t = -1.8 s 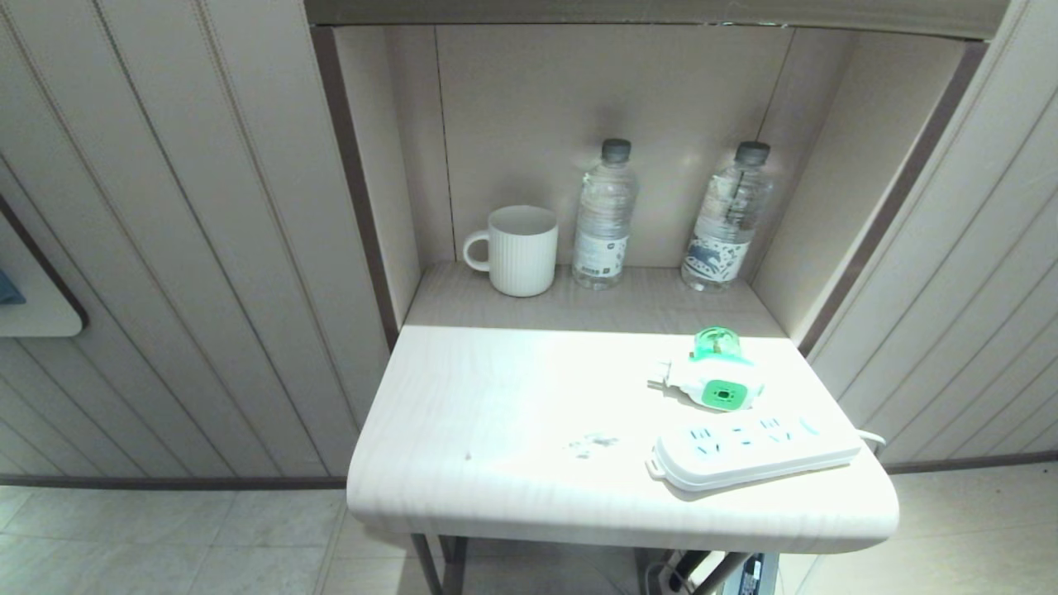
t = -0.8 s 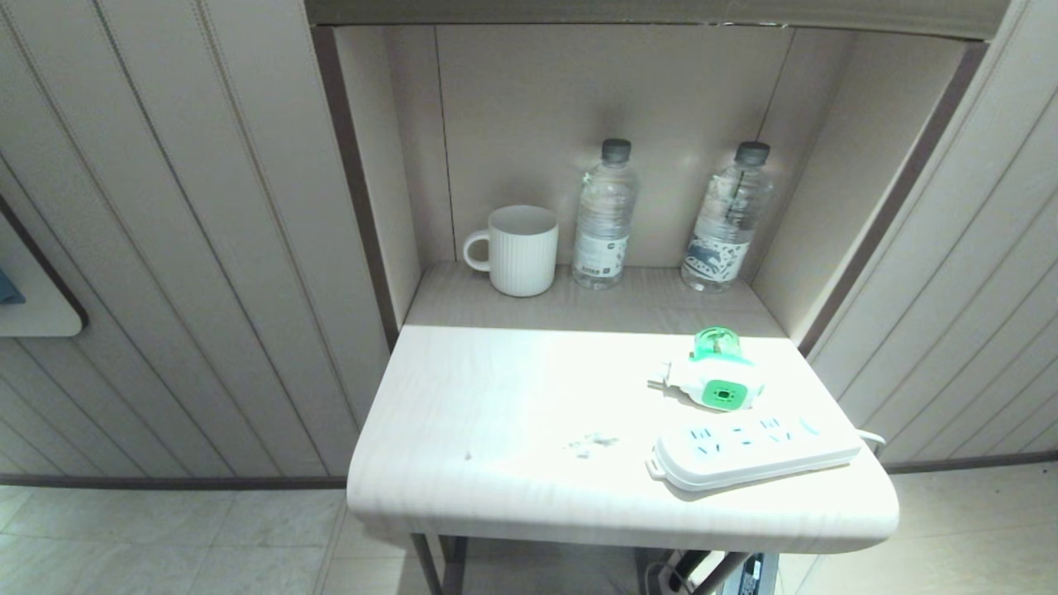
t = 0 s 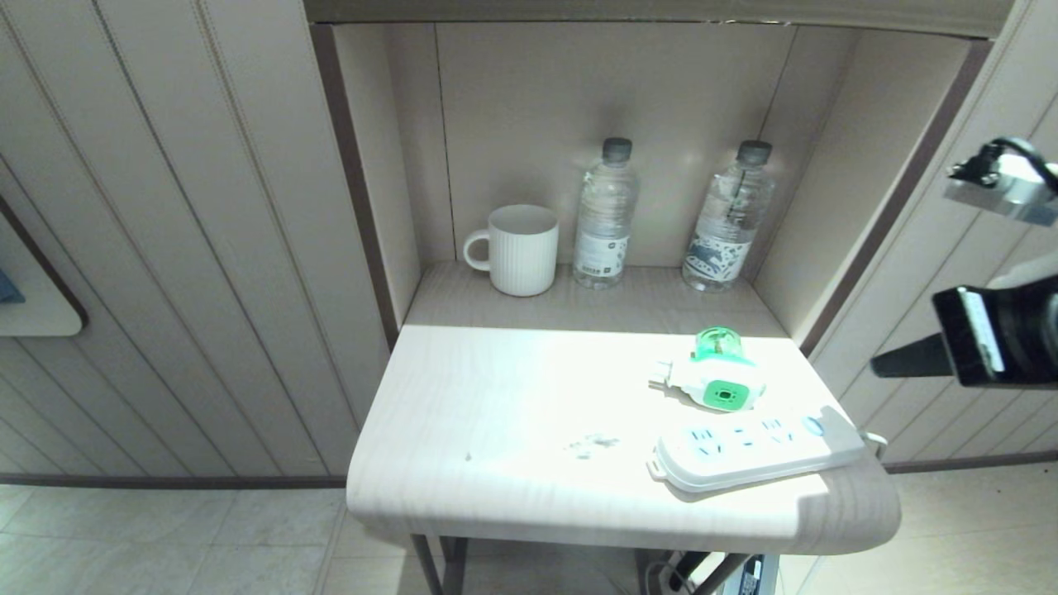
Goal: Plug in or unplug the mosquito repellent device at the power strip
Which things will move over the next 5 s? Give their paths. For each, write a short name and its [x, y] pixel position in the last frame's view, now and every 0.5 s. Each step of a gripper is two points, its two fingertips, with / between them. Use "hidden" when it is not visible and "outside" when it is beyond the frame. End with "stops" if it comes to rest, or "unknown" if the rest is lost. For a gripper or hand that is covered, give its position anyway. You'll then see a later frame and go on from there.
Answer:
green and white mosquito repellent device: [714, 372] [714, 372] [714, 372] [714, 372] [714, 372] [714, 372] [714, 372] [711, 371] [707, 350] [724, 342] [767, 346]
robot's right gripper: [868, 370]/[871, 370] [765, 348]/[793, 351] [697, 336]/[767, 350] [670, 327]/[751, 348] [670, 325]/[758, 353] [664, 341]/[754, 369] [678, 346]/[733, 364] [682, 349]/[722, 362] [678, 327]/[717, 342] [682, 308]/[720, 333] [753, 311]/[791, 351]

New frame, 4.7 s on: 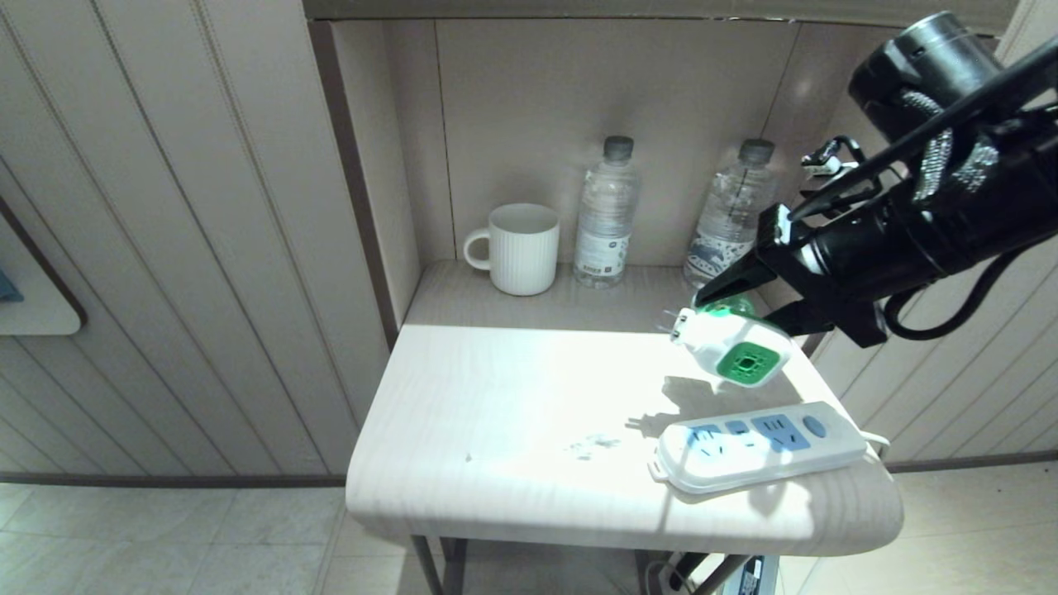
green and white mosquito repellent device: [732, 340] [784, 349] [835, 358] [865, 376] [850, 415] [861, 382] [842, 376] [836, 378] [845, 387] [863, 379] [874, 369]
robot's right gripper: [696, 307]/[734, 337] [785, 318]/[824, 365] [822, 337]/[856, 389] [808, 364]/[839, 418] [796, 397]/[831, 451] [804, 368]/[836, 424] [787, 365]/[818, 418] [781, 350]/[805, 401] [796, 360]/[817, 410] [812, 353]/[840, 406] [817, 345]/[848, 399]

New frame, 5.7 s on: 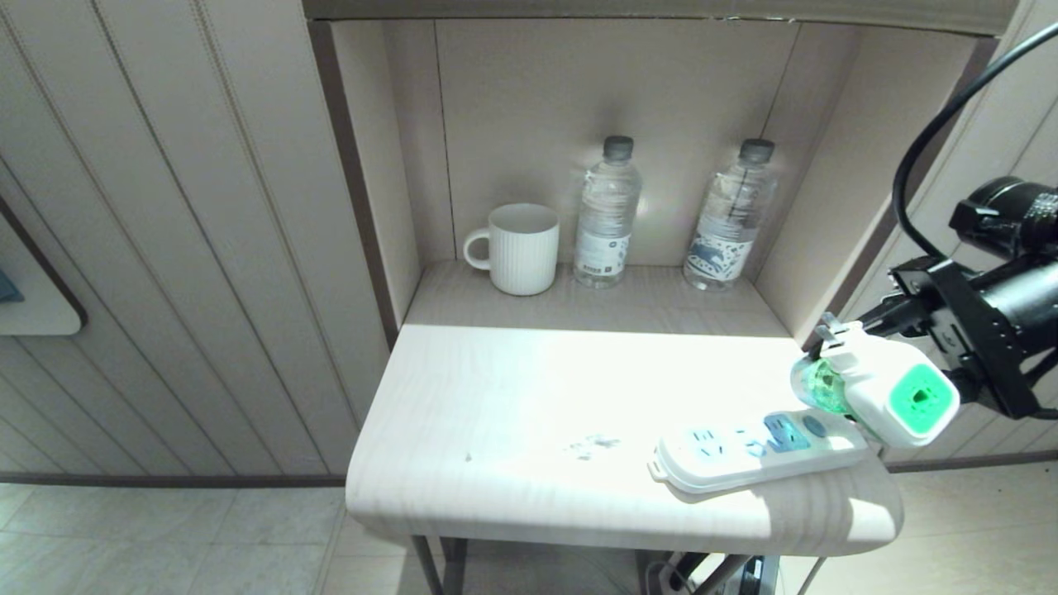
green and white mosquito repellent device: [876, 385] [876, 387] [874, 397] [870, 407] [859, 416] [848, 425] [838, 432] [834, 427] [830, 421] [830, 427] [809, 462]
white power strip: [759, 446] [759, 446] [759, 446] [759, 446] [759, 446] [759, 446] [758, 446] [754, 441] [751, 436] [747, 430] [746, 426]
robot's right gripper: [817, 361]/[851, 416] [817, 362]/[851, 417] [816, 371]/[853, 426] [813, 385]/[850, 439] [803, 413]/[845, 468] [794, 429]/[839, 485] [781, 415]/[822, 468] [775, 412]/[815, 464] [771, 405]/[810, 457] [776, 400]/[814, 453] [749, 443]/[795, 500]

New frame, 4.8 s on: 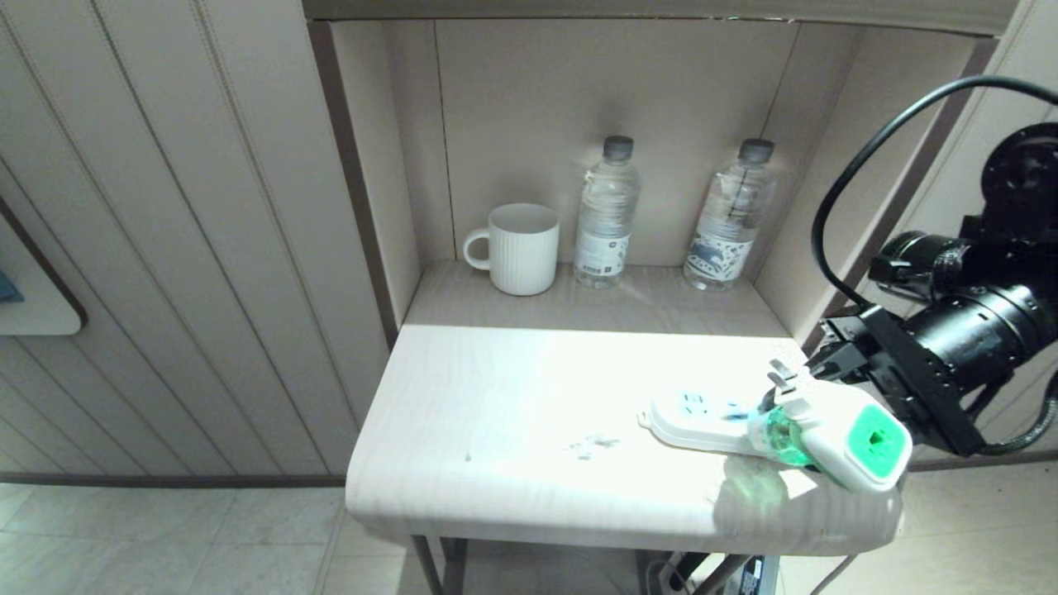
green and white mosquito repellent device: [830, 430] [788, 499] [785, 522] [835, 477] [873, 471] [908, 476] [986, 410] [1027, 277] [1040, 245] [1037, 258] [1033, 271]
white power strip: [746, 426] [745, 425] [742, 425] [599, 400] [545, 396] [513, 398] [511, 398] [511, 398] [524, 398] [557, 398] [591, 398]
robot's right gripper: [770, 413]/[811, 469] [713, 476]/[764, 531] [720, 501]/[774, 541] [763, 442]/[813, 476] [801, 446]/[848, 468] [833, 454]/[864, 457] [900, 375]/[925, 365] [982, 258]/[1045, 242] [1016, 208]/outside [1003, 227]/outside [996, 237]/outside

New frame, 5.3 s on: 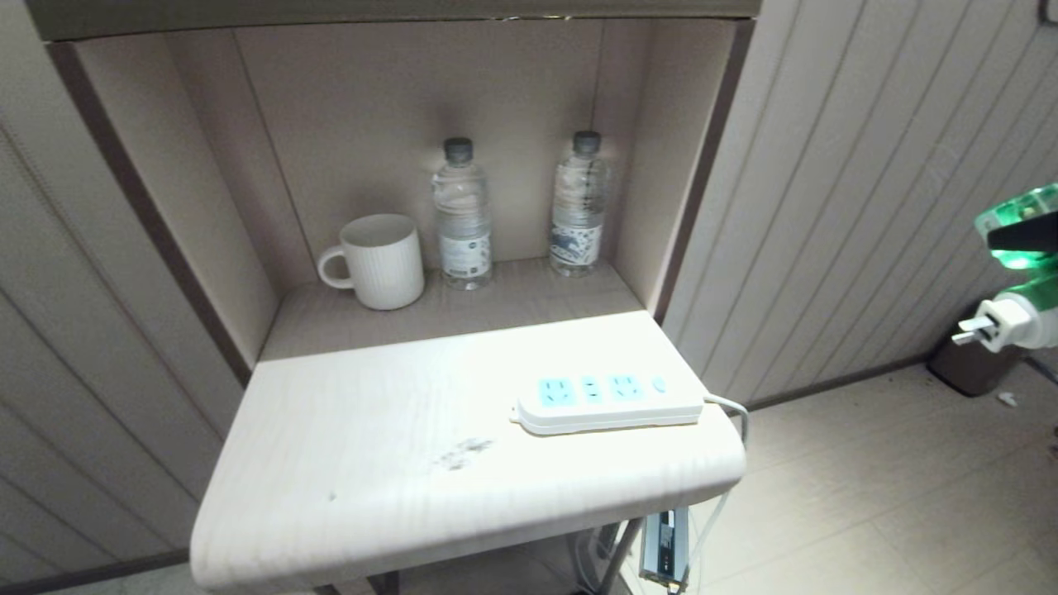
green and white mosquito repellent device: [1032, 278] [1014, 274] [997, 271] [975, 268] [930, 269] [885, 278] [803, 320] [753, 352] [730, 363] [725, 378] [722, 382]
white power strip: [608, 398] [646, 404] [684, 410] [714, 415] stops
robot's right gripper: [991, 240]/outside [951, 243]/[1021, 236] [938, 228]/[1006, 222] [917, 244]/[983, 235] [860, 244]/[921, 244] [834, 244]/[893, 247] [752, 280]/[801, 285] [707, 335]/[749, 343] [692, 334]/[732, 345] [683, 355]/[722, 364] [682, 359]/[721, 368]

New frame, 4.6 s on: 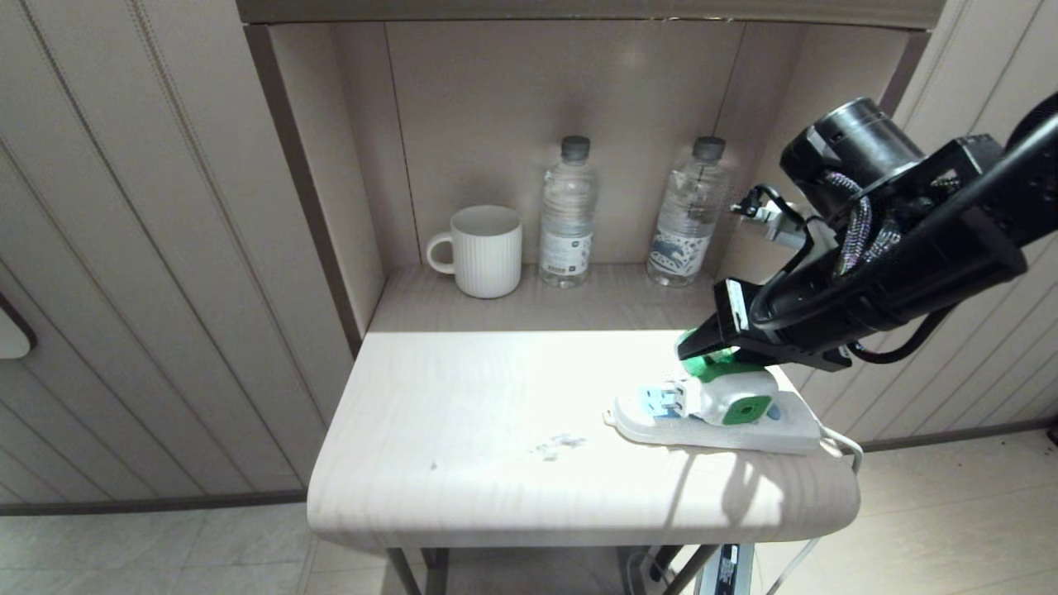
robot's right gripper: [681, 359]/[720, 368] [683, 361]/[722, 370] [673, 361]/[727, 373] [662, 352]/[737, 370] [675, 300]/[758, 326] [762, 365]/[840, 346] [804, 380]/[871, 322] [785, 363]/[839, 277] [779, 334]/[836, 226] [785, 372]/[826, 239] [785, 433]/[807, 292]

